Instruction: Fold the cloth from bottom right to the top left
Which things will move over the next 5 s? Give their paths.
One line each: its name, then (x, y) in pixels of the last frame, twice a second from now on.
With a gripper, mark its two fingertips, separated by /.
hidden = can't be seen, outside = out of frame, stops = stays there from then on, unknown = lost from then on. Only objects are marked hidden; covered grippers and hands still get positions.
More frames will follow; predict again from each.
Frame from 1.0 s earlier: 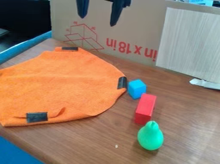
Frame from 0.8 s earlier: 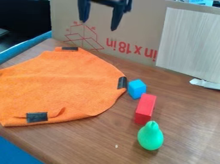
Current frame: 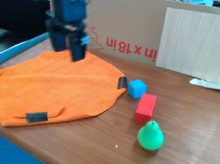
black robot gripper: (61, 51)/(78, 61) (37, 80)/(43, 93) (40, 103)/(42, 117) (35, 111)/(37, 124) (32, 114)/(34, 124) (29, 116)/(30, 123) (24, 115)/(23, 119) (18, 111)/(17, 122) (17, 114)/(17, 129) (19, 119)/(18, 131) (18, 126)/(16, 130)

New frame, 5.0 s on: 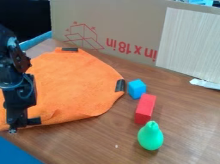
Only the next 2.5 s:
orange cloth with black tape: (54, 90) (62, 81) (63, 73) (62, 71) (60, 69) (59, 67)
black robot gripper: (18, 126)/(16, 130) (35, 88)/(36, 91) (48, 54)/(50, 56) (45, 42)/(49, 46) (42, 30)/(48, 36) (39, 20)/(48, 28)

